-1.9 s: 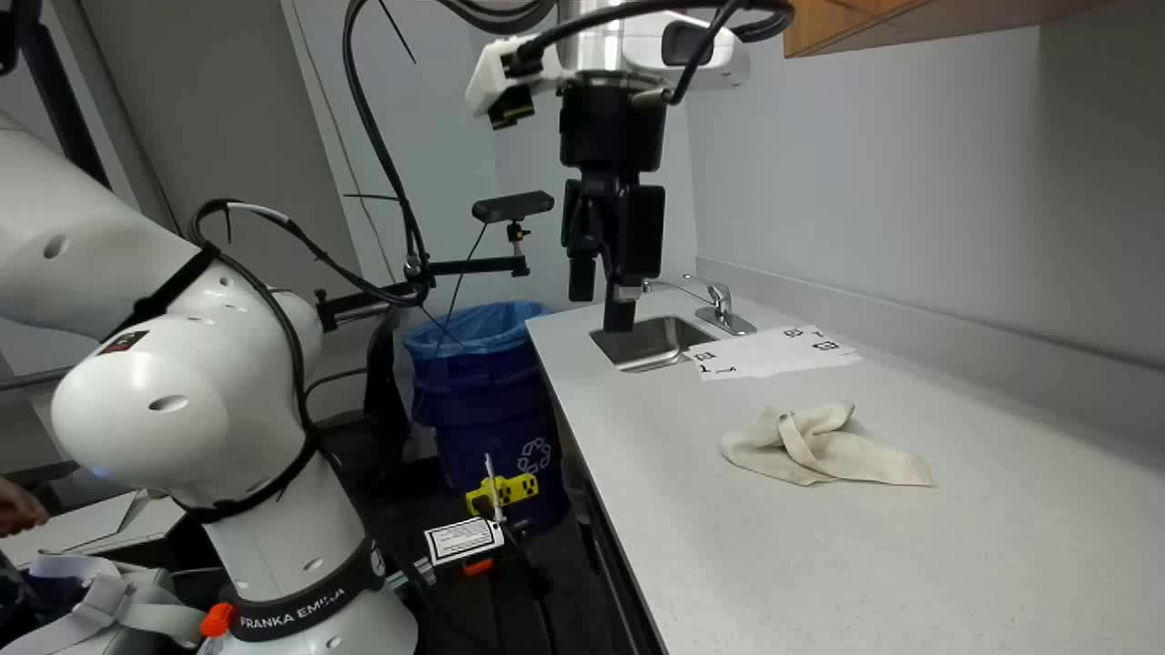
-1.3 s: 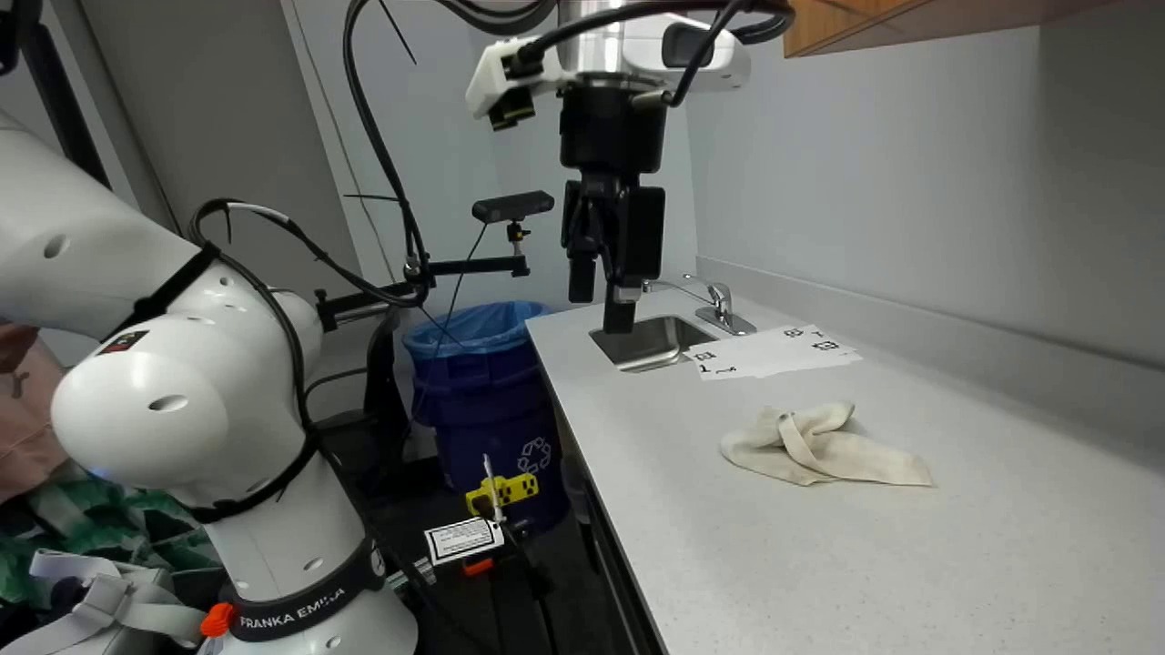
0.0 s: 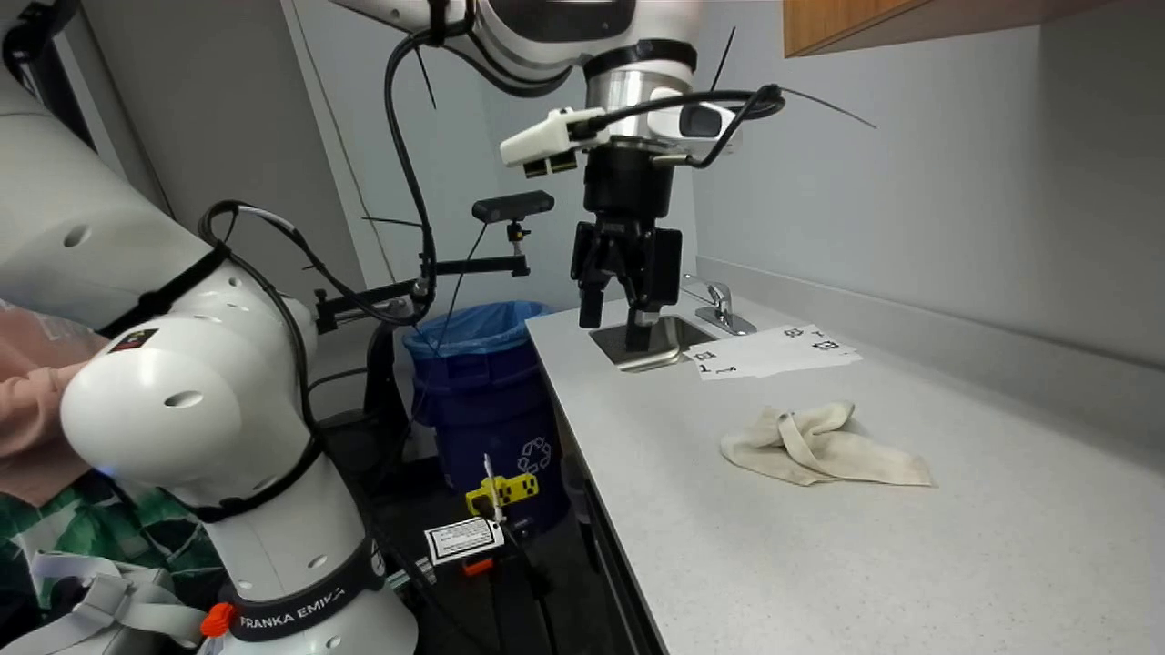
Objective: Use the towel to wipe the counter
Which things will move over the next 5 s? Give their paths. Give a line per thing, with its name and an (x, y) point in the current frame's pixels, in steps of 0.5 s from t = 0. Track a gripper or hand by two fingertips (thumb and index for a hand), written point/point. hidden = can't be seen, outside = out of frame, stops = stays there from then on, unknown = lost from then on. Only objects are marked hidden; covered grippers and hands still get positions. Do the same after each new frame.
cream cloth towel: (819, 449) (819, 449) (819, 449) (819, 449) (819, 449) (819, 449) (819, 449) (819, 449) (814, 449) (792, 432) (751, 419)
gripper: (636, 351)/(592, 329) (708, 348)/(653, 336) (761, 342)/(701, 333) (762, 345)/(702, 336) (773, 391)/(714, 376) (808, 399)/(750, 382) (833, 423)/(775, 404) (840, 450)/(784, 427) (819, 449)/(790, 436) (794, 422)/(786, 419) (738, 406)/(733, 404)

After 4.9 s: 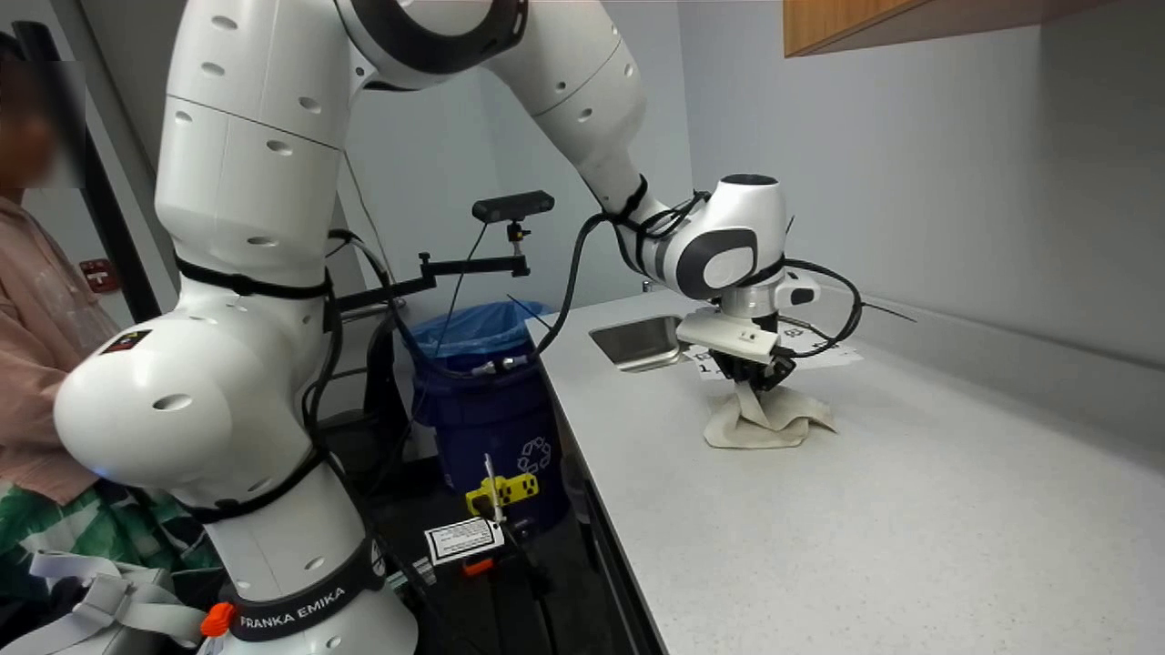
cream cloth towel: (766, 417) (708, 425) (655, 435) (708, 423) (760, 411) (804, 401) (831, 396) (813, 400) (737, 405) (692, 421) (677, 430)
human hand: outside outside outside outside (337, 333)/(348, 342) (330, 348)/(341, 356) (322, 366)/(333, 373) outside outside outside outside
gripper: (755, 404)/(749, 402) (704, 420)/(698, 417) (651, 432)/(646, 429) (660, 431)/(655, 428) (749, 405)/(742, 403) (812, 364)/(806, 363) (838, 399)/(831, 398) (822, 404)/(816, 402) (742, 409)/(737, 406) (702, 425)/(697, 422) (682, 436)/(677, 432)

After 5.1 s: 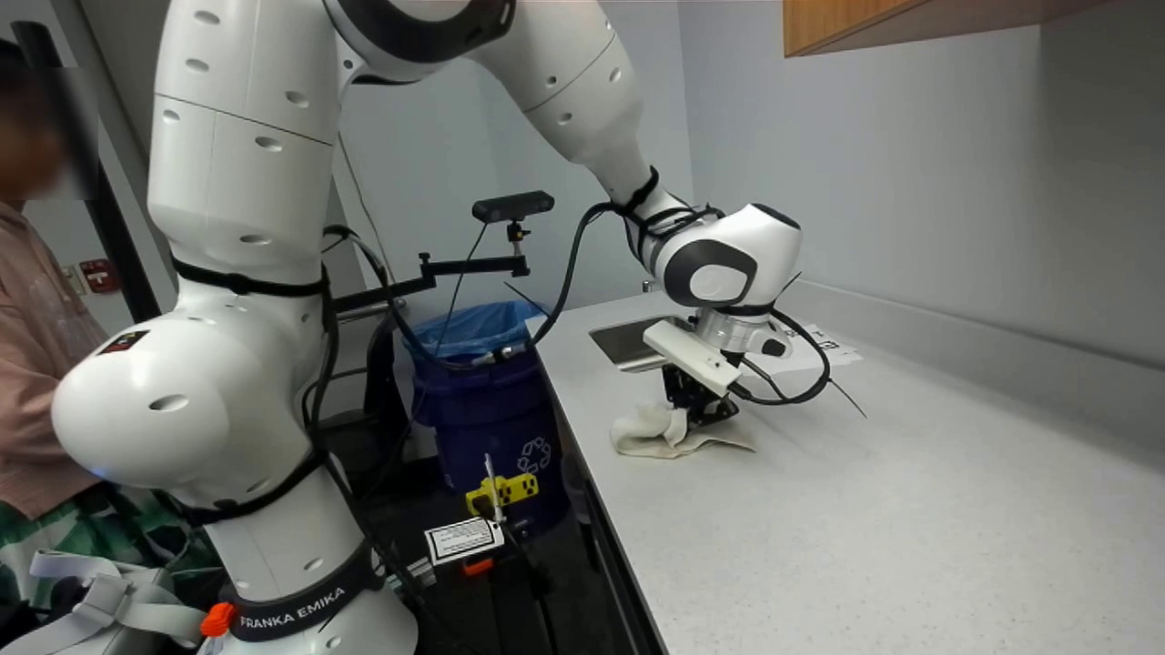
cream cloth towel: (675, 431) (739, 415) (802, 399) (809, 401) (799, 406) (734, 413) (679, 430) (663, 436) (720, 427) (772, 413) (817, 398)
human hand: outside outside (331, 358)/(344, 366) outside outside outside outside outside (317, 360)/(326, 369) (314, 367)/(324, 376) (309, 377)/(322, 384)
gripper: (683, 436)/(678, 432) (737, 406)/(731, 404) (805, 377)/(799, 375) (828, 405)/(821, 403) (807, 406)/(801, 403) (746, 416)/(741, 412) (687, 432)/(682, 428) (668, 439)/(664, 435) (724, 428)/(719, 424) (797, 403)/(791, 400) (824, 387)/(817, 385)

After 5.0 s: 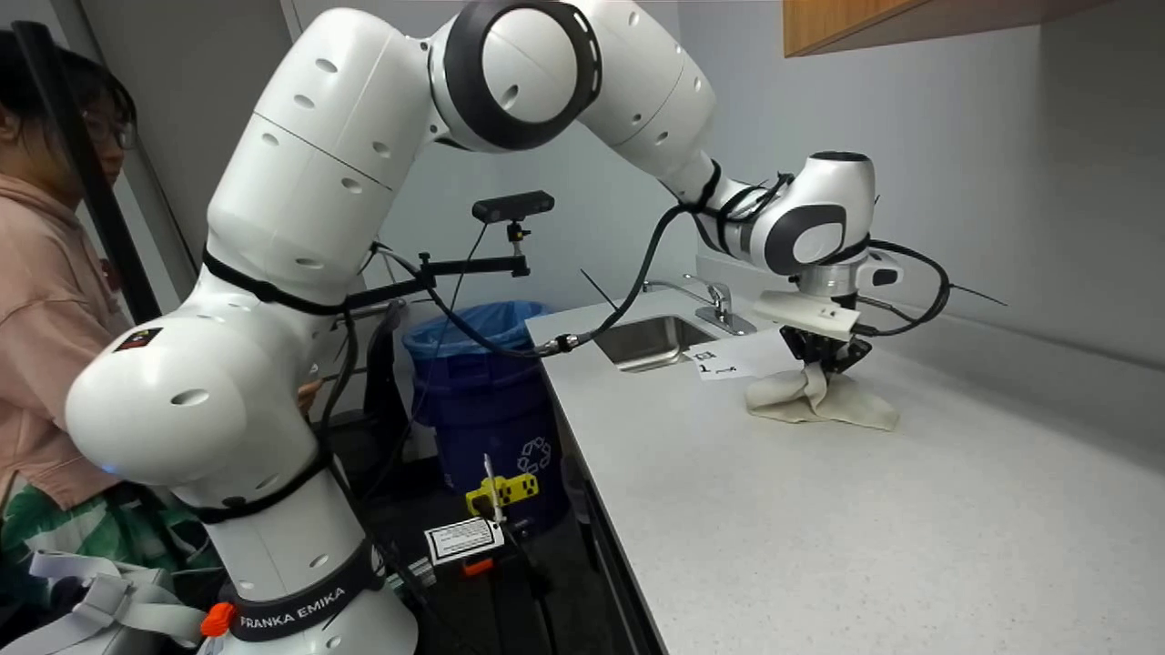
cream cloth towel: (817, 398) (810, 408) (738, 420) (666, 435) (664, 442) (716, 441) (759, 433) (770, 433) stops
human hand: (309, 377)/(322, 384) outside outside outside outside outside outside outside outside (28, 302)/(102, 284) (15, 303)/(72, 289)
gripper: (824, 387)/(817, 385) (820, 410)/(814, 407) (751, 420)/(746, 417) (672, 440)/(668, 435) (670, 447)/(666, 442) (725, 439)/(720, 436) (764, 416)/(757, 413) (780, 410)/(742, 397) (771, 399)/(717, 382) (743, 384)/(691, 366) (712, 365)/(660, 349)

